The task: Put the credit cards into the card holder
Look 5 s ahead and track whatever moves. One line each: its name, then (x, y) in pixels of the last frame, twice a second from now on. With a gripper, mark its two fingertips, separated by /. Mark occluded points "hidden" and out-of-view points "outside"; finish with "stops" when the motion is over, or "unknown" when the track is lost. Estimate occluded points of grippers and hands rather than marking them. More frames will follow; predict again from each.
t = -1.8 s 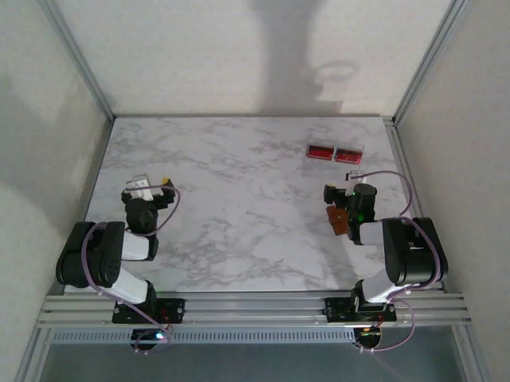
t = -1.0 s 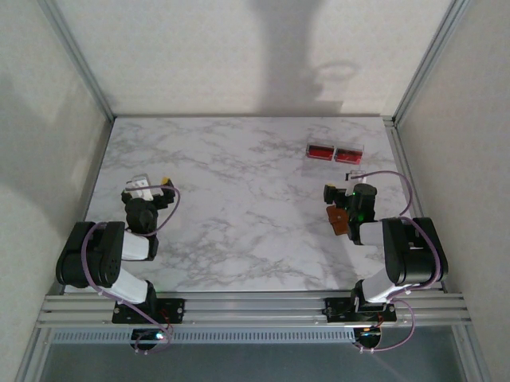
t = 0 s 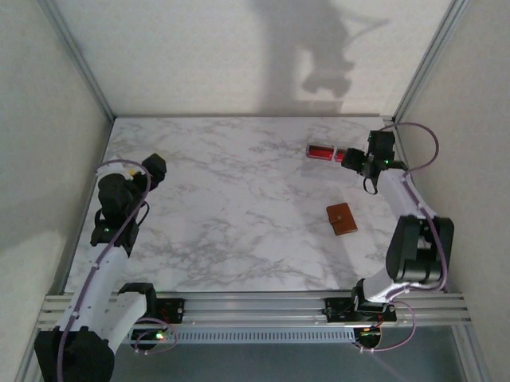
clear acrylic stand with red cards: (333, 158) (333, 158) (333, 158) (333, 158) (330, 159) (317, 161) (275, 176) (253, 189) stops
brown leather card holder: (342, 219) (342, 219) (342, 219) (342, 219) (342, 219) (342, 219) (342, 219) (342, 219) (342, 219) (342, 219) (329, 221)
robot's left gripper: (134, 170)/(155, 156) (173, 193)/(193, 182) (174, 196)/(196, 186) (170, 196)/(193, 185) (170, 198)/(193, 187) (167, 197)/(190, 185) (177, 206)/(198, 194) (188, 207)/(206, 196) (195, 209)/(213, 200) (201, 214)/(221, 205) (203, 214)/(223, 206)
robot's right gripper: (349, 160)/(371, 168) (352, 173)/(364, 178) (353, 164)/(362, 166) (354, 170)/(361, 171) (355, 171)/(359, 171) (342, 171)/(345, 171) (296, 179)/(300, 179) (276, 198)/(284, 196) (326, 205)/(341, 208) (337, 217)/(347, 227) (334, 211)/(342, 219)

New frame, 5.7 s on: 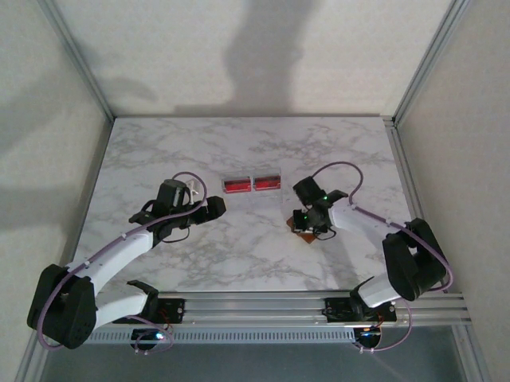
brown leather card holder: (305, 226) (304, 226) (302, 226) (295, 226) (285, 227) (267, 234) (264, 241) (262, 245) stops
robot's left gripper: (201, 214)/(223, 206) (204, 217)/(226, 209) (207, 219)/(229, 213) (212, 221)/(234, 216) (221, 222)/(241, 219) (229, 217)/(248, 218) (232, 223)/(250, 226) (230, 228)/(249, 229) (242, 232)/(260, 233) (246, 234)/(259, 236) (243, 241)/(255, 242)
robot's right gripper: (297, 229)/(305, 229) (311, 224)/(328, 229) (308, 227)/(319, 233) (310, 225)/(312, 226) (297, 224)/(297, 224) (273, 230)/(273, 230) (272, 233)/(278, 227) (280, 230)/(289, 230) (273, 247)/(286, 252) (271, 245)/(280, 249) (276, 251)/(284, 255)

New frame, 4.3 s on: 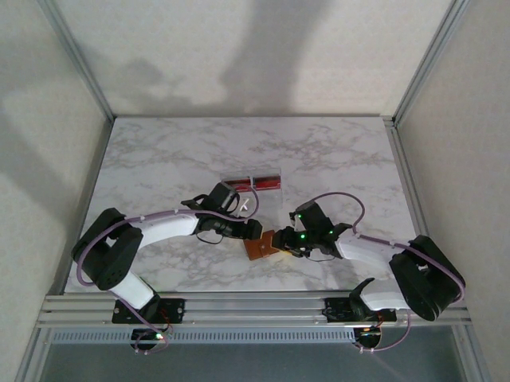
robot's left gripper: (245, 233)/(260, 234) (245, 236)/(258, 237) (248, 243)/(256, 244) (253, 249)/(260, 249) (235, 240)/(245, 240) (245, 244)/(252, 244) (249, 239)/(250, 239) (247, 245)/(248, 245) (247, 239)/(247, 239) stops
robot's right gripper: (272, 245)/(279, 249) (277, 250)/(286, 254) (275, 249)/(281, 251) (270, 246)/(272, 247) (265, 243)/(272, 245) (262, 241)/(266, 242) (259, 245)/(266, 245) (252, 252)/(263, 248) (263, 244)/(264, 244) (262, 248)/(271, 245) (252, 243)/(261, 241)

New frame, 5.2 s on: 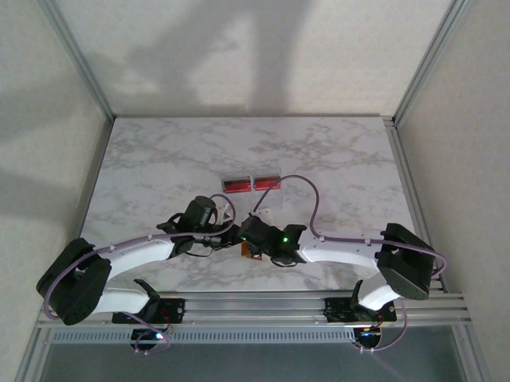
brown leather card holder: (253, 242) (258, 244) (263, 246) (260, 248) (255, 249) (250, 249) (249, 248) (251, 247) (258, 243) (272, 243) (279, 243)
robot's left gripper: (247, 239)/(247, 238) (246, 239)/(247, 239) (243, 247)/(254, 243) (246, 246)/(258, 241) (247, 245)/(259, 240) (244, 244)/(257, 239) (244, 241)/(252, 238) (246, 236)/(248, 235) (246, 231)/(246, 231) (236, 237)/(237, 237) (234, 239)/(243, 238)
robot's right gripper: (255, 239)/(258, 238) (276, 240)/(276, 240) (279, 237)/(279, 237) (272, 234)/(272, 234) (273, 239)/(273, 239) (260, 241)/(260, 241) (259, 239)/(259, 239) (271, 240)/(271, 240) (285, 238)/(285, 238) (297, 240)/(297, 240) (297, 244)/(297, 244)

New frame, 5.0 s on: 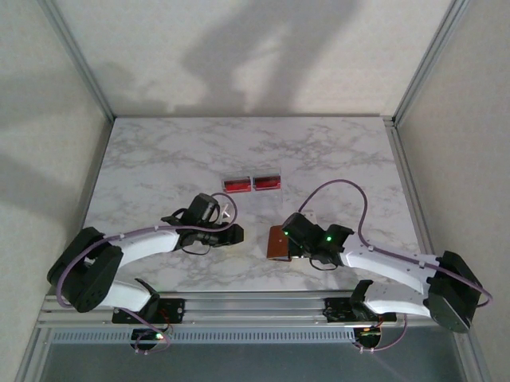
brown leather card holder: (279, 243) (263, 240) (254, 239) (251, 239) (251, 240) (255, 240) (255, 241) (256, 240) (260, 240) (259, 240) (255, 241)
robot's left gripper: (235, 239)/(243, 237) (240, 237)/(251, 235) (239, 241)/(252, 238) (240, 239)/(241, 239) (242, 240)/(243, 240) (244, 240)/(245, 240) (234, 242)/(241, 240) (220, 236)/(226, 235) (247, 216)/(249, 215) (249, 225)/(250, 225) (233, 237)/(235, 236)
robot's right gripper: (297, 244)/(297, 244) (276, 237)/(276, 237) (264, 233)/(264, 233) (275, 235)/(279, 235) (270, 230)/(278, 230) (256, 242)/(262, 242) (272, 247)/(277, 247) stops

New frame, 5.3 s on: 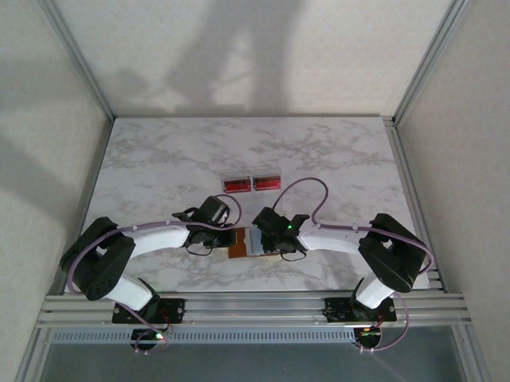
clear acrylic stand with red cards: (252, 189) (252, 189) (252, 189) (252, 189) (252, 190) (251, 192) (250, 191) (252, 177) (281, 166) (299, 164) (307, 164)
robot's right gripper: (268, 245)/(274, 246) (260, 230)/(272, 231) (280, 189)/(292, 192) (268, 163)/(280, 159) (260, 168)/(265, 164) (262, 174)/(266, 171) (267, 176)/(269, 174) (272, 170)/(272, 170) (295, 169)/(295, 169) (323, 171)/(323, 171) (321, 167)/(333, 167)

